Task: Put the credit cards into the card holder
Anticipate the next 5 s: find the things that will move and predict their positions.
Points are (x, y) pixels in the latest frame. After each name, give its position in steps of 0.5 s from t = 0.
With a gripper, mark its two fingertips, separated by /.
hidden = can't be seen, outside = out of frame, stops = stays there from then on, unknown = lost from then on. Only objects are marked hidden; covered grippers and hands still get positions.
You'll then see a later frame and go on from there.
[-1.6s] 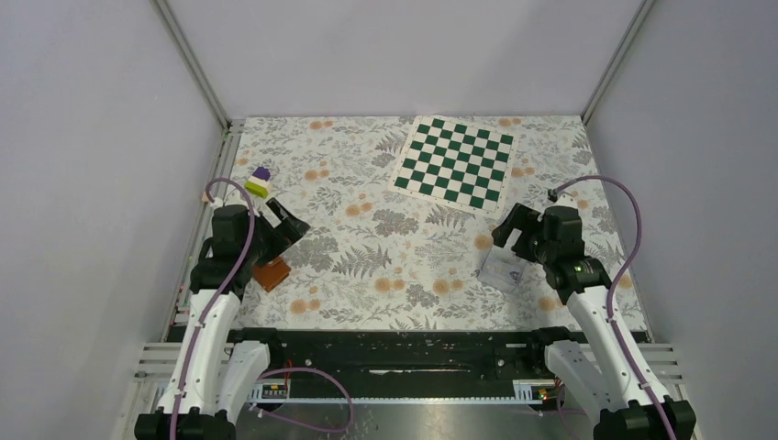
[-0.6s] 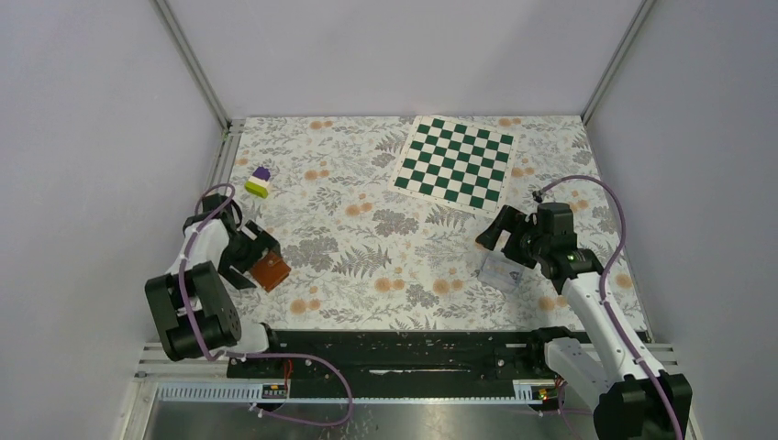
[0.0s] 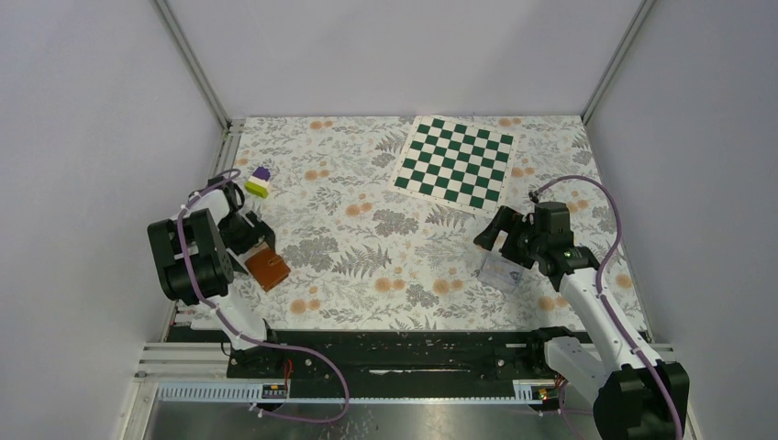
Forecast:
brown leather card holder: (267, 267) (305, 260) (342, 253) (356, 250) (358, 250) (362, 250) (369, 248) (381, 223) (379, 224) (370, 228) (363, 243)
robot's left gripper: (247, 272)/(272, 252) (280, 261)/(304, 249) (327, 242)/(356, 230) (314, 259)/(337, 241) (333, 255)/(349, 239) (347, 250)/(362, 236) (349, 256)/(364, 242) (351, 239)/(362, 229) (373, 238)/(376, 233) (375, 240)/(376, 240) (359, 260)/(361, 260)
robot's right gripper: (475, 240)/(501, 252) (476, 242)/(502, 253) (477, 244)/(505, 254) (432, 240)/(459, 244) (384, 252)/(401, 257) (358, 248)/(372, 254) (365, 251)/(368, 252) (380, 224)/(382, 225) (376, 225)/(378, 226) (380, 228)/(397, 236) (389, 241)/(416, 240)

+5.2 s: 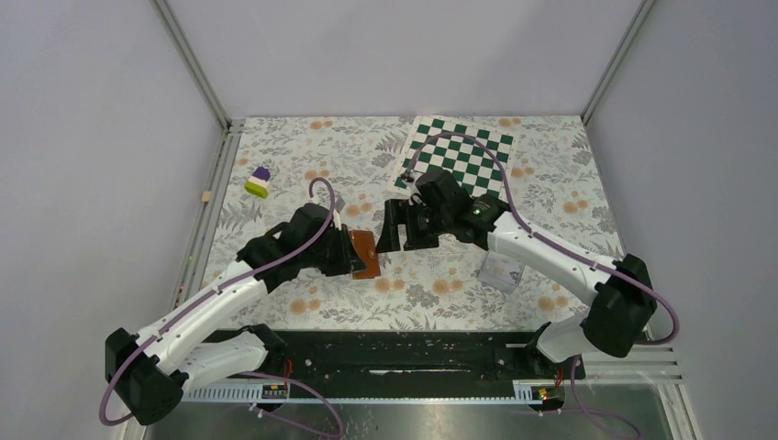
brown leather card holder: (363, 254) (367, 258) (368, 258) (372, 253) (374, 260) (374, 262) (374, 264) (374, 264) (371, 265) (378, 279) (396, 290)
robot's left gripper: (363, 267)/(365, 266) (367, 271)/(368, 271) (367, 271)/(368, 271) (371, 266)/(373, 266) (373, 273)/(375, 272) (374, 274)/(376, 274) (374, 276)/(376, 275) (374, 275)/(375, 275) (354, 276)/(382, 269) (336, 245)/(365, 255) (365, 254)/(374, 295)
robot's right gripper: (377, 249)/(403, 247) (371, 257)/(386, 255) (388, 254)/(393, 253) (411, 249)/(435, 246) (384, 258)/(406, 254) (387, 259)/(395, 257) (384, 260)/(388, 259) (389, 265)/(391, 264) (391, 261)/(391, 261) (394, 265)/(394, 265) (397, 285)/(397, 285)

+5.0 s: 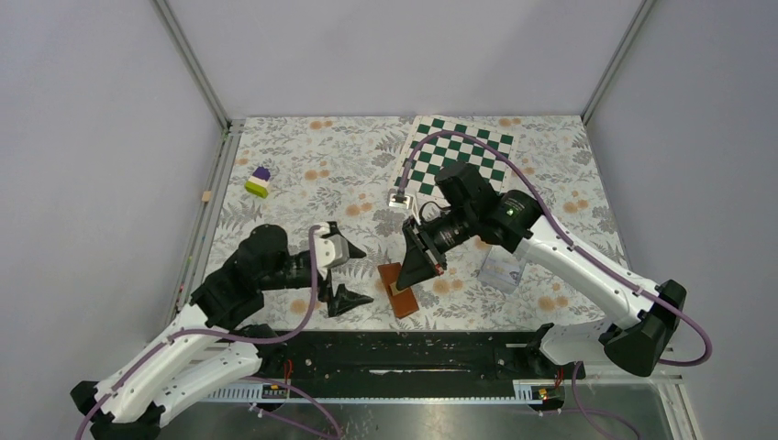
brown leather card holder: (397, 290) (383, 309) (386, 304) (383, 303) (390, 291) (392, 279) (392, 263) (394, 244) (396, 244) (403, 243) (407, 242)
robot's left gripper: (367, 255)/(375, 297) (390, 258)/(388, 303) (396, 278)/(394, 299) (390, 291)/(390, 292) (394, 269)/(394, 270) (399, 258)/(400, 259) (381, 233)/(396, 262) (395, 260)/(398, 266) (380, 244)/(393, 274) (359, 226)/(381, 247) (370, 242)/(381, 250)
robot's right gripper: (397, 285)/(397, 285) (398, 289)/(398, 289) (397, 288)/(397, 288) (396, 278)/(398, 269) (410, 278)/(420, 251) (400, 276)/(407, 258) (398, 260)/(398, 260) (399, 245)/(399, 245) (395, 245)/(395, 245) (408, 243)/(408, 243) (413, 241)/(413, 241)

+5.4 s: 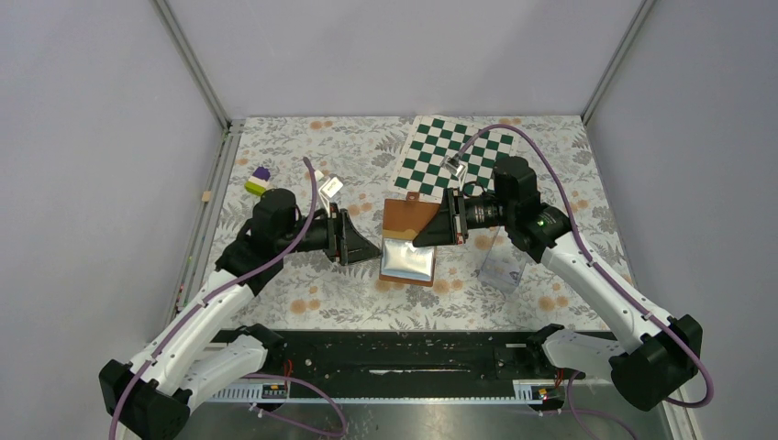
robot's left gripper: (373, 245)/(382, 251) (375, 244)/(383, 249) (379, 244)/(386, 248) (380, 245)/(385, 251) (392, 248)/(395, 251) (396, 247)/(396, 247) (392, 237)/(393, 237) (394, 237)/(394, 236) (395, 246)/(396, 243) (396, 255)/(396, 255) (398, 258)/(398, 257)
robot's right gripper: (414, 242)/(414, 242) (414, 244)/(414, 244) (413, 246)/(413, 246) (413, 248)/(413, 248) (409, 246)/(409, 246) (408, 241)/(409, 241) (415, 246)/(416, 239) (412, 238)/(417, 234) (411, 226)/(411, 226) (413, 225)/(413, 225) (405, 232)/(405, 232)

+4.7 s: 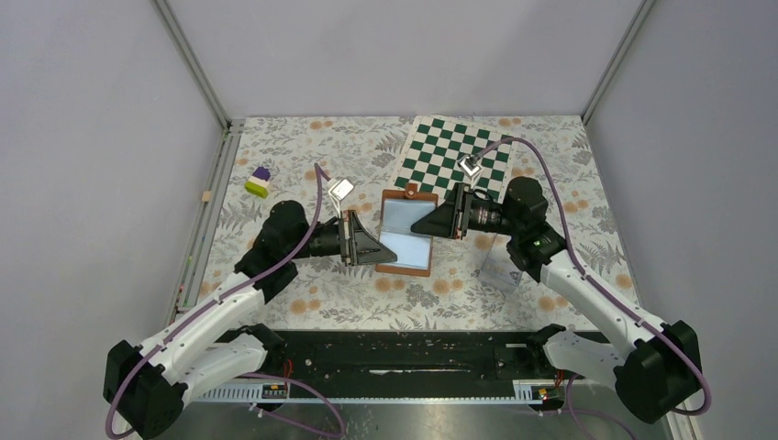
brown leather card holder: (407, 232) (406, 233) (405, 239) (403, 244) (401, 247) (398, 244) (399, 258) (400, 266) (403, 271) (405, 276) (406, 277)
robot's left gripper: (397, 255)/(397, 255) (396, 257)/(397, 257) (392, 260)/(393, 260) (389, 260)/(390, 260) (353, 238)/(374, 248) (334, 227)/(359, 239) (350, 236)/(373, 241) (347, 249)/(373, 249) (342, 262)/(370, 259) (353, 291)/(375, 282) (394, 309)/(405, 305)
robot's right gripper: (411, 227)/(413, 228) (404, 232)/(404, 232) (407, 242)/(407, 242) (404, 247)/(404, 247) (401, 246)/(401, 246) (398, 241)/(398, 241) (398, 256)/(398, 256) (400, 263)/(419, 278) (417, 264)/(443, 277) (397, 250)/(419, 251) (390, 250)/(409, 249)

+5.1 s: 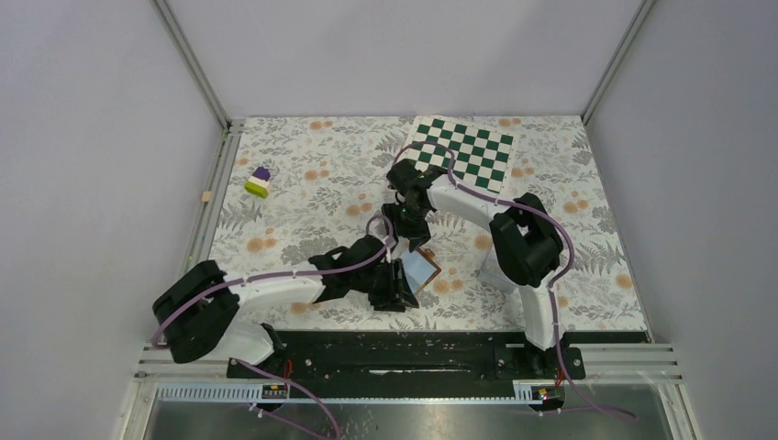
brown leather card holder: (406, 277) (406, 277) (410, 276) (410, 276) (409, 277) (407, 284) (406, 287) stops
robot's left gripper: (406, 308)/(417, 305) (413, 310)/(427, 308) (394, 291)/(407, 288) (363, 274)/(376, 270) (362, 280)/(375, 276) stops
robot's right gripper: (390, 252)/(409, 250) (398, 256)/(417, 255) (411, 276)/(430, 277) (395, 242)/(410, 242) (400, 254)/(415, 254) (403, 267)/(418, 267) (396, 261)/(413, 261) (383, 269)/(399, 269) (383, 265)/(401, 263) (458, 217)/(477, 219) (484, 235)/(502, 236)

